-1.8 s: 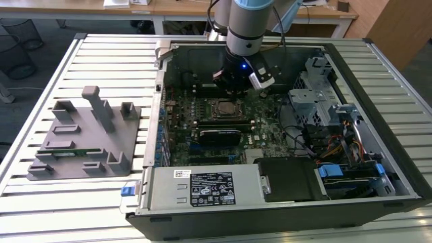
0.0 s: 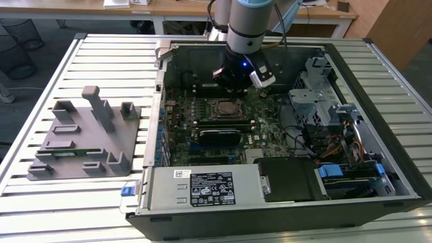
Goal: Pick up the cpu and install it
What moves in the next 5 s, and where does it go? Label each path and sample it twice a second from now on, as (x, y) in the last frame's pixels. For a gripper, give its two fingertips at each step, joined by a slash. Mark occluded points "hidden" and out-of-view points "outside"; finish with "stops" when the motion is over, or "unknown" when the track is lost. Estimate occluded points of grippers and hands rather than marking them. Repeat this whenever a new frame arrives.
gripper: (232, 102)/(232, 102) (233, 103)/(232, 103) (233, 104)/(233, 104) (233, 105)/(233, 105) (233, 107)/(233, 107) (234, 108)/(233, 108) (234, 107)/(234, 107) (234, 103)/(234, 103) (235, 105)/(234, 105) (236, 110)/(235, 110) (236, 112)/(236, 112)

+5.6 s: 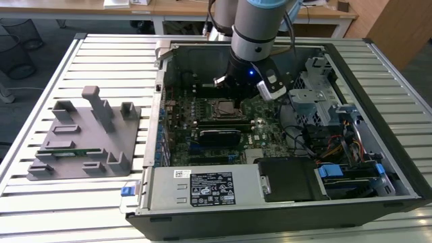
gripper: (236, 113)/(236, 113) (235, 117)/(234, 117) (226, 118)/(226, 118) (225, 119)/(225, 119) (225, 120)/(224, 120) (223, 121)/(223, 121) (219, 121)/(219, 121) (218, 123)/(218, 123) (218, 125)/(217, 125) stops

